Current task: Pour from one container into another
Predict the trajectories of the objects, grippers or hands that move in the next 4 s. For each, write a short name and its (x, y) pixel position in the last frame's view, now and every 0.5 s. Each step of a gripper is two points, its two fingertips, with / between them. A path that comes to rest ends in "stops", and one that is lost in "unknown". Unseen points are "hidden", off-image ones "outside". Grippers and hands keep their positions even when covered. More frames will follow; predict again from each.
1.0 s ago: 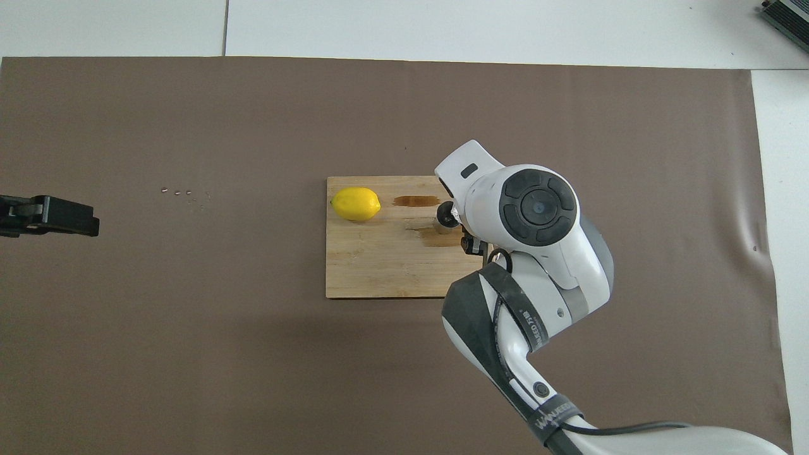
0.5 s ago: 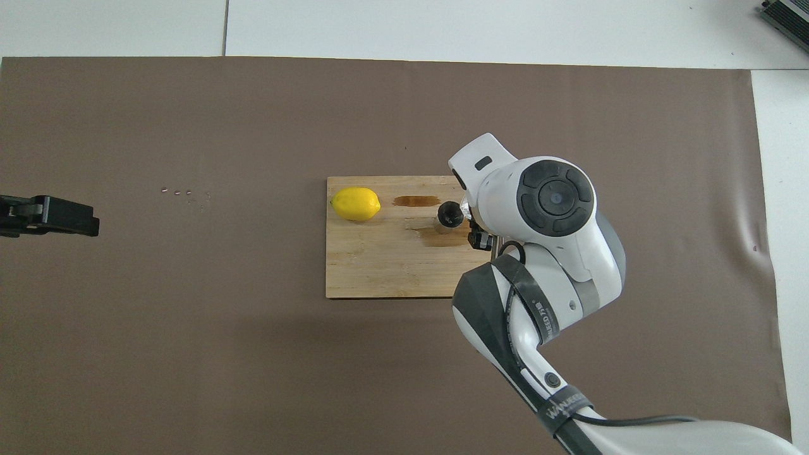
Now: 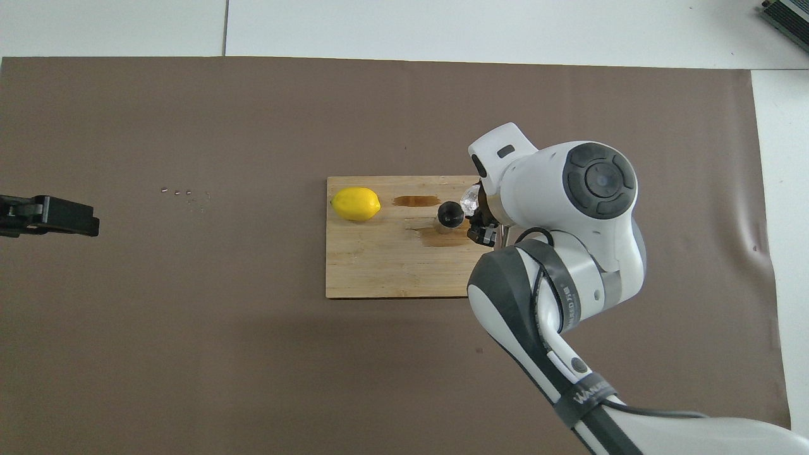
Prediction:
small clear glass cup: (473, 200) (514, 182) (565, 201) (582, 223) stops
robot's right gripper: (478, 188)/(472, 214) (513, 172)/(507, 198) (557, 191)/(552, 215) (573, 212)/(568, 234) (579, 208)/(571, 239) (584, 198)/(571, 239) (609, 196)/(589, 236) (674, 213)/(634, 242) (779, 236)/(715, 246)

